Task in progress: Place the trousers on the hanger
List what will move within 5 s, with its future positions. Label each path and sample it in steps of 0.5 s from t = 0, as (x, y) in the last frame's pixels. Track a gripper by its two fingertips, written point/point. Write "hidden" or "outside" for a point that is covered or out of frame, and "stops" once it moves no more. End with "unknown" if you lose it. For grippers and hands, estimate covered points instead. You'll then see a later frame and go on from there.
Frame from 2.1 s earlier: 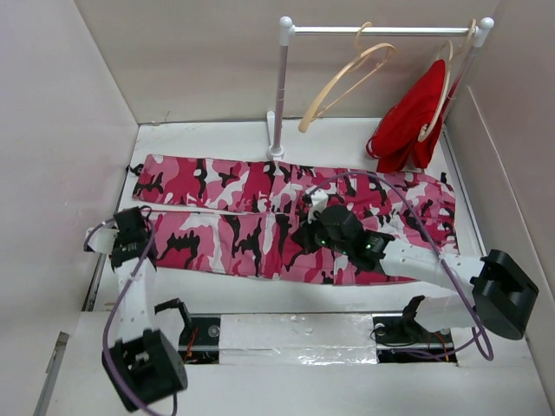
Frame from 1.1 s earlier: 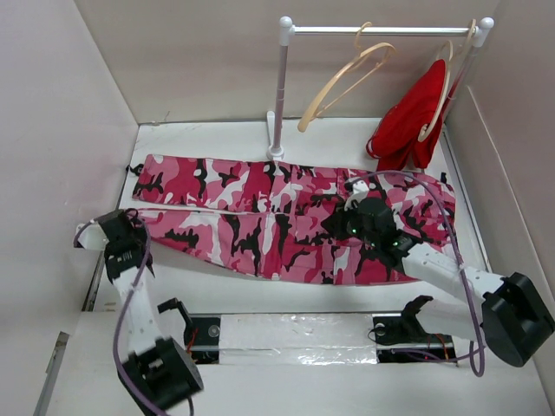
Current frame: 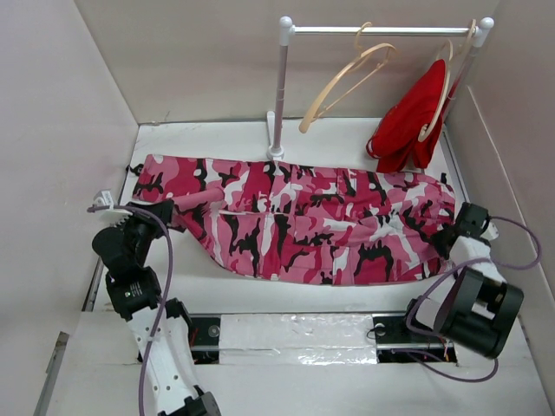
pink camouflage trousers: (305, 218) (305, 218) (305, 218) (304, 218) (304, 218) (304, 218) (310, 216) (316, 212) (308, 211) (310, 207) (314, 199)
robot's left gripper: (170, 201)/(171, 199) (172, 200)/(174, 199) (175, 200)/(177, 199) (178, 204)/(180, 203) (187, 199)/(189, 198) (184, 196)/(186, 195) (178, 192)/(180, 190) (138, 184)/(140, 182) (142, 210)/(143, 207) (147, 172)/(148, 169) (162, 151)/(163, 149)
robot's right gripper: (435, 242)/(437, 245) (435, 224)/(438, 228) (427, 214)/(433, 220) (420, 187)/(429, 197) (444, 235)/(450, 255) (429, 259)/(430, 270) (460, 244)/(460, 244) (490, 235)/(490, 235) (472, 210)/(472, 210) (460, 190)/(460, 190) (450, 170)/(450, 170)

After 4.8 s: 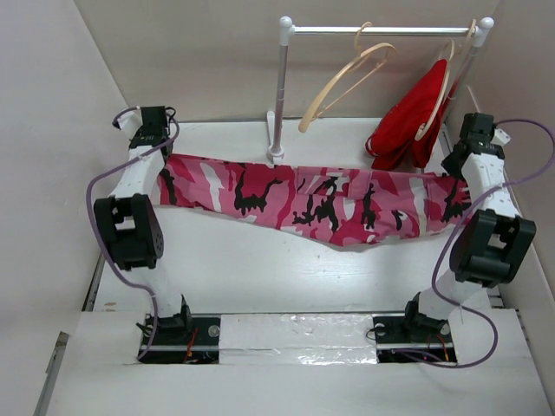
pink camouflage trousers: (314, 201) (314, 196) (314, 198) (314, 198) (314, 198) (302, 206) (288, 215) (286, 216) (286, 216) (283, 216) (271, 218)
robot's left gripper: (156, 153)/(158, 151) (161, 146)/(166, 142) (152, 161)/(167, 148) (173, 203)/(186, 185) (184, 201)/(187, 197) (166, 212)/(168, 210) (148, 237)/(158, 216) (263, 197)/(266, 196) (278, 205)/(283, 205) (262, 201)/(270, 201) (273, 215)/(276, 214)
robot's right gripper: (455, 174)/(455, 174) (443, 171)/(443, 171) (434, 144)/(452, 166) (395, 195)/(395, 195) (356, 223)/(363, 223) (358, 226)/(378, 232) (387, 216)/(406, 232) (433, 209)/(440, 223) (440, 208)/(444, 229) (441, 209)/(441, 209) (379, 210)/(379, 210)

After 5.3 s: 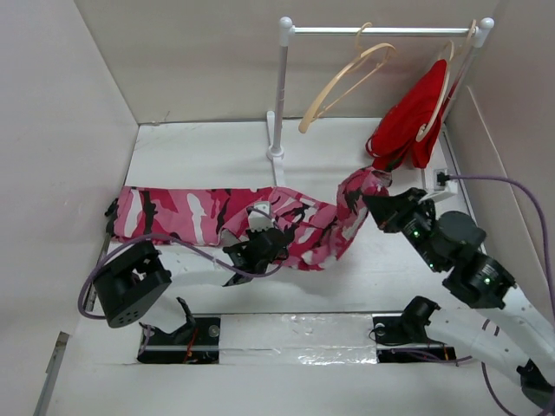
pink camouflage trousers: (262, 219) (294, 232) (308, 239) (291, 232) (267, 224) (244, 218) (237, 222) stops
robot's left gripper: (274, 238)/(277, 237) (309, 254)/(312, 254) (316, 251)/(319, 251) (330, 272)/(332, 273) (236, 216)/(240, 214) (190, 213)/(194, 210) (182, 226)/(195, 213) (194, 221)/(214, 204) (162, 216)/(175, 193) (171, 201)/(184, 184) (179, 195)/(181, 192)
robot's right gripper: (366, 193)/(366, 193) (421, 166)/(421, 166) (434, 164)/(434, 164) (329, 142)/(329, 142) (262, 101)/(262, 101) (195, 134)/(201, 132) (213, 198)/(216, 196) (276, 258)/(286, 251) (280, 278)/(297, 266) (292, 288)/(307, 277) (273, 288)/(292, 272)

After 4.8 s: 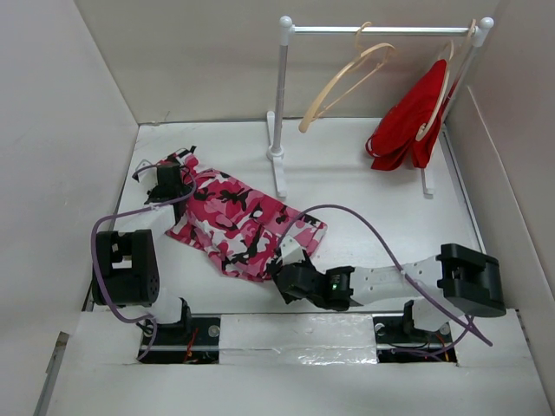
pink camouflage trousers: (237, 222) (236, 222) (234, 225) (236, 234) stops
wooden hanger: (349, 77) (349, 77) (349, 77) (349, 77) (349, 77) (349, 77) (349, 77) (349, 77) (347, 76) (350, 79) (350, 110)
robot's left gripper: (177, 198)/(183, 190) (180, 194)/(181, 192) (172, 211)/(173, 208) (170, 237)/(175, 223) (191, 216)/(193, 213) (187, 231)/(191, 225) (229, 177)/(232, 175) (258, 188)/(266, 187) (257, 188)/(265, 187) (254, 188)/(270, 186) (253, 185)/(269, 185)
robot's right gripper: (281, 284)/(296, 273) (272, 284)/(287, 271) (310, 265)/(312, 264) (317, 258)/(337, 253) (304, 253)/(304, 253) (328, 248)/(329, 248) (346, 126)/(350, 126) (324, 89)/(339, 98) (311, 95)/(314, 97) (316, 95)/(316, 96) (315, 132)/(316, 132)

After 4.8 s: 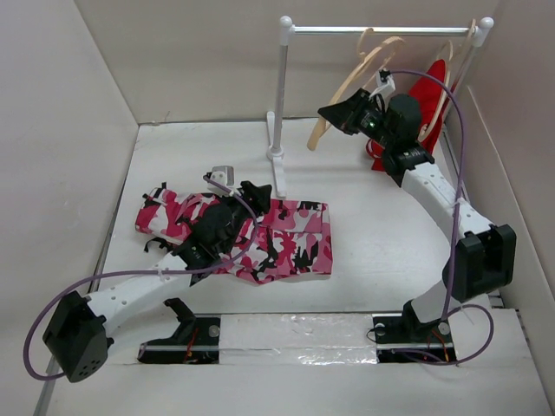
pink camouflage trousers: (237, 235) (237, 235) (237, 235) (237, 235) (237, 235) (237, 235) (237, 235) (237, 235) (254, 233) (286, 233) (299, 235)
wooden hanger: (356, 87) (343, 146) (343, 185) (347, 211) (349, 231) (348, 247) (344, 249) (336, 245) (319, 241) (297, 242) (288, 244)
robot's left gripper: (253, 186)/(270, 185) (275, 181)/(296, 184) (313, 179)/(337, 182) (331, 179)/(338, 180) (331, 197)/(335, 197) (328, 214)/(330, 213) (311, 217)/(314, 216) (303, 214)/(306, 213) (288, 209)/(291, 209) (267, 215)/(270, 214) (258, 214)/(261, 213)
robot's right gripper: (319, 110)/(319, 111) (310, 176)/(311, 176) (318, 235)/(318, 234) (323, 247)/(324, 247) (334, 257)/(336, 257) (342, 250)/(342, 250) (340, 237)/(342, 237) (324, 241)/(331, 242) (336, 234)/(336, 234) (379, 223)/(379, 223) (387, 224)/(387, 224)

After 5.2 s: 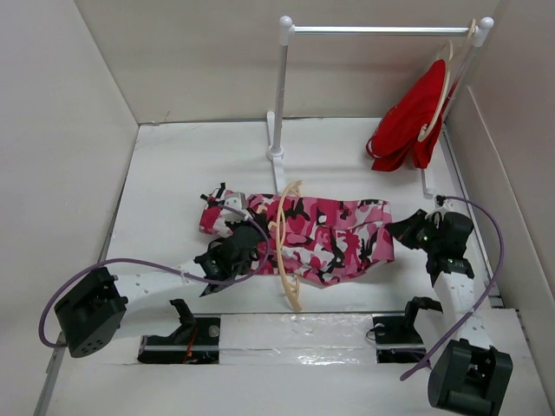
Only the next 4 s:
pink camouflage trousers: (301, 236) (297, 234) (295, 228) (309, 213) (316, 178) (333, 151) (320, 126) (350, 117) (341, 128)
wooden hanger: (287, 244) (284, 238) (290, 224) (298, 206) (320, 163) (329, 114) (332, 92) (355, 79) (355, 84)
robot's left gripper: (261, 213)/(264, 212) (271, 197)/(274, 197) (283, 180)/(286, 180) (292, 164)/(295, 164) (285, 124)/(317, 126) (258, 181)/(283, 183) (258, 201)/(282, 204) stops
robot's right gripper: (386, 225)/(386, 225) (362, 208)/(373, 208) (280, 235)/(292, 231) (276, 223)/(277, 223) (304, 166)/(305, 166) (310, 109)/(310, 110) (318, 86)/(318, 87) (340, 73)/(341, 73) (345, 71)/(354, 88)

